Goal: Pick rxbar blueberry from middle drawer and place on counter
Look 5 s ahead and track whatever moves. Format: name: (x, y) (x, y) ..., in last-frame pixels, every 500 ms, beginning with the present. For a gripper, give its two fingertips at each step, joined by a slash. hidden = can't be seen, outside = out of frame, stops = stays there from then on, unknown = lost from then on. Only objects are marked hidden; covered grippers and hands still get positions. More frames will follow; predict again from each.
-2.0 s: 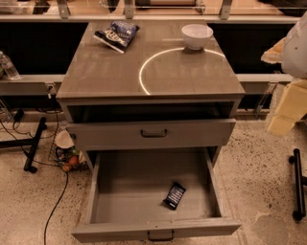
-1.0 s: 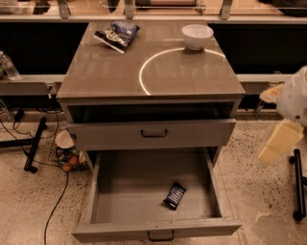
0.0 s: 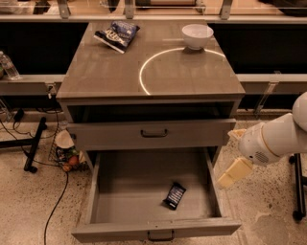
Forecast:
robot gripper with yellow fingers: (218, 185)/(228, 134) (200, 189)/(218, 146) (175, 197)/(200, 163) (167, 192)/(195, 161) (159, 193)/(189, 163) (152, 197)/(183, 168) (141, 201)/(173, 173) (139, 199)/(170, 173) (145, 199)/(175, 175) (151, 201)/(181, 177) (158, 207)/(187, 180)

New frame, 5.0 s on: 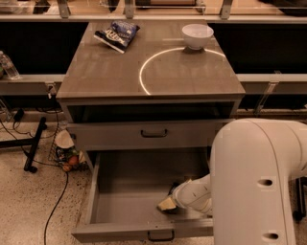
dark blue rxbar blueberry bar: (175, 196) (174, 196) (172, 198) (170, 193) (166, 173) (174, 170) (188, 165) (196, 159) (207, 149) (221, 124) (236, 100)
robot gripper with yellow fingers: (158, 207)/(187, 180) (159, 208)/(176, 193) (160, 206)/(173, 195) (160, 198)/(172, 187) (155, 178)/(168, 164) (162, 175)/(176, 159) (177, 170)/(189, 153) (185, 166)/(197, 147) (195, 157)/(208, 136) (208, 134)/(221, 111) (221, 110)/(235, 85)

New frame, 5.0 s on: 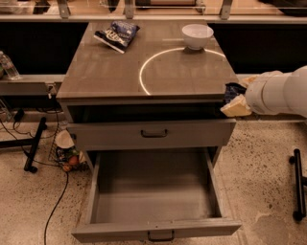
dark blue rxbar blueberry bar: (236, 100) (226, 94) (198, 77) (161, 54) (148, 47) (149, 46) (151, 54) (148, 61) (144, 62) (145, 65) (145, 66)
robot gripper with yellow fingers: (221, 110)/(235, 85) (211, 103)/(225, 80) (183, 86)/(197, 63) (146, 65)/(161, 39) (133, 57)/(147, 32) (135, 55)/(148, 32) (139, 61)/(152, 42) (137, 67)/(149, 50) (134, 69)/(145, 53) (135, 67)/(163, 31) (158, 35)/(187, 12)

